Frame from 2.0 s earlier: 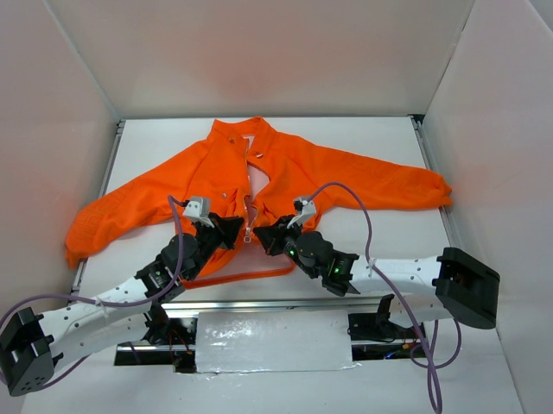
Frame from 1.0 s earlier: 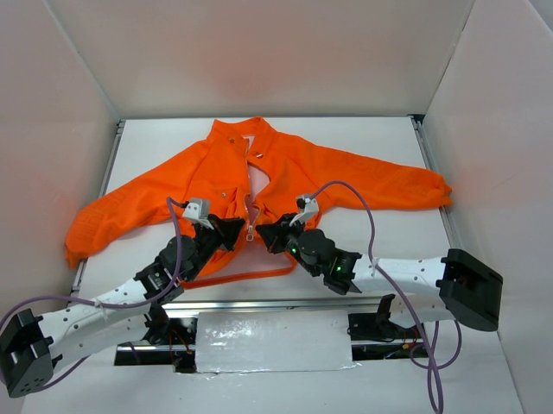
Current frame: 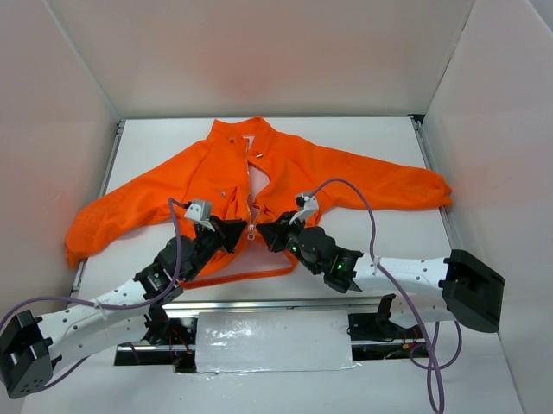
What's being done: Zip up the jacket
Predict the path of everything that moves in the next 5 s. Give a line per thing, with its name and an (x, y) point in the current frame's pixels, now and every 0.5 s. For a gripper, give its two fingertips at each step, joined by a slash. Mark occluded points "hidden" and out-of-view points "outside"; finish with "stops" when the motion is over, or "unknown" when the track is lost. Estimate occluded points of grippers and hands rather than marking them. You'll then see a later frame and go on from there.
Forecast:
robot's left gripper: (245, 220)/(245, 220) (249, 225)/(249, 225) (248, 241)/(248, 241) (247, 251)/(247, 251) stops
robot's right gripper: (258, 225)/(258, 225) (261, 225)/(261, 225) (258, 236)/(258, 236) (259, 248)/(259, 248) (258, 251)/(259, 250) (253, 254)/(265, 249) (258, 264)/(273, 258) (251, 277)/(261, 274) (248, 272)/(256, 271) (248, 271)/(255, 271) (248, 269)/(251, 268)

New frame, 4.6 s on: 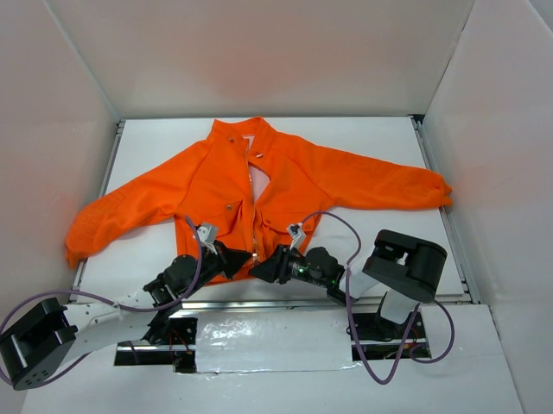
robot's right gripper: (248, 271)/(254, 270) (248, 268)/(251, 268) (250, 268)/(250, 268) (247, 266)/(247, 266) (251, 265)/(251, 265) (251, 265)/(251, 265) (253, 264)/(253, 264) (250, 263)/(250, 263) (258, 251)/(258, 251) (255, 241)/(255, 241) (231, 215)/(231, 215)

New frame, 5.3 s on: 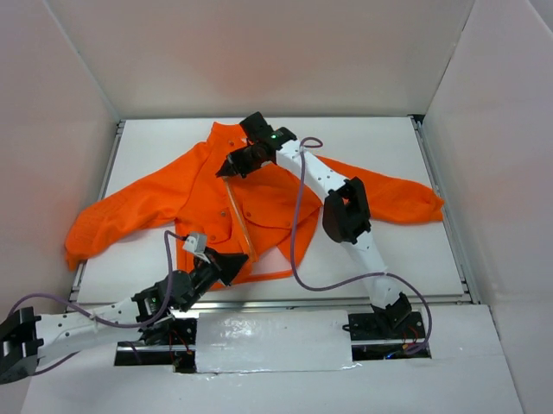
orange jacket: (246, 204) (248, 209) (249, 211) (249, 205) (248, 200) (248, 195) (244, 197) (226, 206) (221, 212) stops
robot's left gripper: (247, 255)/(247, 255) (260, 283)/(260, 283) (265, 299)/(265, 299) (264, 299)/(264, 299) (266, 292)/(266, 292) (265, 284)/(265, 284) (258, 284)/(258, 284) (261, 286)/(281, 277) (225, 284)/(250, 271) (192, 270)/(217, 255) (167, 229)/(194, 212)
robot's right gripper: (219, 176)/(219, 176) (237, 143)/(237, 143) (235, 122)/(235, 122) (240, 100)/(240, 100) (237, 93)/(237, 93) (254, 82)/(254, 82) (214, 97)/(214, 97) (148, 149)/(161, 158) (211, 112)/(234, 121) (244, 198)/(265, 198) (280, 174)/(296, 181)

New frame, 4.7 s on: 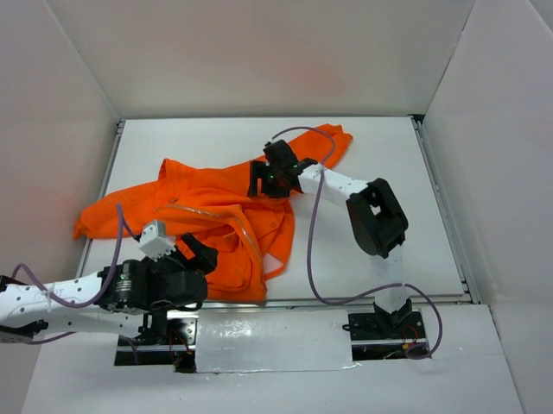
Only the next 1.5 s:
robot's left gripper: (188, 263)/(214, 249) (164, 222)/(192, 205) (120, 203)/(152, 185) (92, 242)/(127, 225)
robot's right gripper: (249, 195)/(270, 196) (292, 194)/(310, 203) (389, 195)/(412, 193) (409, 239)/(439, 241)

